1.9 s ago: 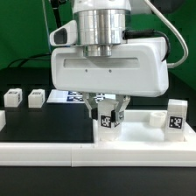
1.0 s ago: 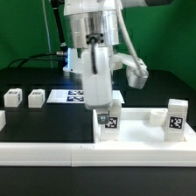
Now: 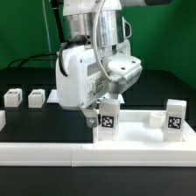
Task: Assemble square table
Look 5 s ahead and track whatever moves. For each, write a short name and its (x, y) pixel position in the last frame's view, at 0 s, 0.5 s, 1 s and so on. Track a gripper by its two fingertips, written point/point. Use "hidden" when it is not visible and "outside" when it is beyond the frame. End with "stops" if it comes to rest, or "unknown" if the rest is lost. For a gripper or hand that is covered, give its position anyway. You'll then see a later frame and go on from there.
gripper: (108, 113)/(98, 122) (112, 108)/(99, 121) (121, 91)/(110, 101) (121, 92)/(110, 103) (114, 88)/(112, 95) (100, 91)/(115, 94) (78, 90)/(113, 88) (75, 89)/(114, 88) (86, 98)/(123, 96) (81, 119)/(116, 120) (80, 121)/(114, 122)

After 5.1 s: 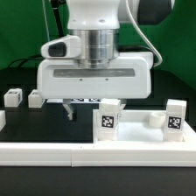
white square tabletop: (138, 131) (138, 131) (138, 131) (137, 131) (135, 131) (126, 128) (118, 125) (110, 123) (102, 121) (94, 120) (105, 122)
white table leg: (109, 121) (109, 121) (109, 121) (108, 120) (107, 120) (104, 119) (111, 116) (118, 113) (123, 110) (124, 107) (140, 108)
white table leg: (175, 121) (175, 121) (174, 121) (174, 121) (172, 120) (163, 114) (156, 109) (148, 104) (139, 98) (123, 96) hidden
gripper: (77, 120)/(111, 120) (78, 132)/(112, 132) (92, 132)/(97, 132) (93, 132)/(96, 132) (92, 132)/(95, 132) (82, 133)/(85, 133) (83, 134)/(86, 133) (81, 133)/(83, 133) (88, 134)/(89, 133) (86, 135)/(86, 134) (124, 143)/(123, 141)

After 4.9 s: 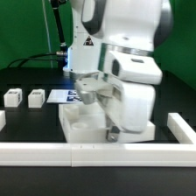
white square tabletop: (104, 122) (109, 124) (108, 124) (103, 123) (99, 123) (99, 124) (100, 127) (118, 126) (124, 128) (124, 129) (123, 130)
white table leg: (137, 108) (151, 107) (151, 104) (145, 101) (136, 99) (130, 99) (126, 99) (142, 97) (147, 99) (146, 100) (144, 101)
white table leg: hidden (118, 94) (111, 92) (100, 90) (87, 90) (78, 94) (73, 96) (88, 93) (94, 94) (92, 97) (91, 100)
gripper: (112, 140)/(112, 139) (134, 145)/(132, 144) (140, 143)/(137, 142) (138, 140)/(135, 139) (146, 137)/(143, 136) (139, 137)/(136, 136) (140, 137)/(137, 136) (156, 134)/(153, 134) (162, 136)/(159, 136) (161, 136)/(158, 136) (163, 139)/(134, 131)

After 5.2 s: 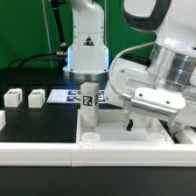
gripper: (163, 139)/(131, 131) (163, 140)/(130, 132) (159, 99)/(126, 84) (94, 81)/(66, 63) (83, 84)/(64, 66) (47, 75)/(48, 62) (28, 73)/(44, 64) outside/(28, 78) (1, 82)/(31, 85) (26, 80)/(54, 81) (25, 83)/(54, 81)

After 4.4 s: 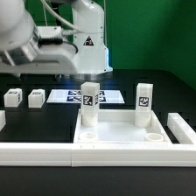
white table leg: (36, 98) (36, 98) (36, 98) (36, 98) (36, 98) (36, 98) (37, 98) (37, 97) (38, 97) (37, 88) (36, 74)
gripper: (28, 75)/(55, 75) (25, 82)/(53, 81) (27, 84)/(56, 81) (24, 90)/(51, 87) (23, 95)/(49, 93) (25, 97)/(51, 94) (24, 99)/(50, 96) (31, 98)/(43, 97) (32, 98)/(43, 97) (29, 87)/(41, 85) (28, 74)/(41, 72)

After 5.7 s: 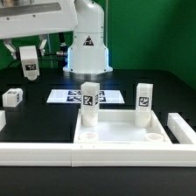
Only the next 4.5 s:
white table leg: (30, 63) (42, 66) (68, 61) (80, 67) (111, 79) (143, 92) (141, 97) (150, 105) (153, 108) (154, 109)
gripper: (21, 58)/(36, 56) (31, 59)/(47, 58) (60, 51)/(77, 51) (49, 48)/(66, 49) (111, 71)/(128, 70) (135, 80)/(153, 79) (138, 89)/(154, 89) (140, 93)/(157, 93) (143, 97)/(160, 96) (146, 98)/(163, 98)

